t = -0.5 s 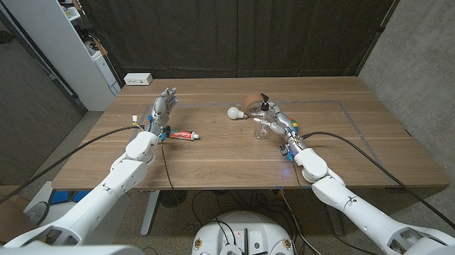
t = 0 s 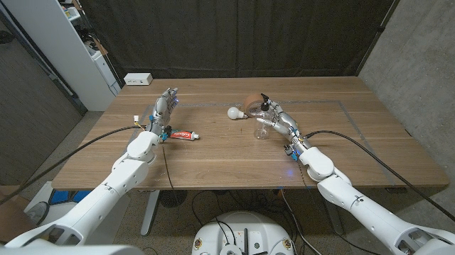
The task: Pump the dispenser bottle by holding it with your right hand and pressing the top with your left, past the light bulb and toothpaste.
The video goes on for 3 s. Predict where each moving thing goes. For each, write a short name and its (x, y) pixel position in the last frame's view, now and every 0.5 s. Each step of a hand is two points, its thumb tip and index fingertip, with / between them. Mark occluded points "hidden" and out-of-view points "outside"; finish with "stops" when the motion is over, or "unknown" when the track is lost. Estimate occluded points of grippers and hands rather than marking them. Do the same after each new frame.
right robot hand: (257, 120)/(268, 101) (264, 116)/(274, 99) (272, 113)/(280, 98) (281, 106)/(288, 94) (290, 97)/(295, 90) (299, 90)/(300, 88) (307, 84)/(301, 88)

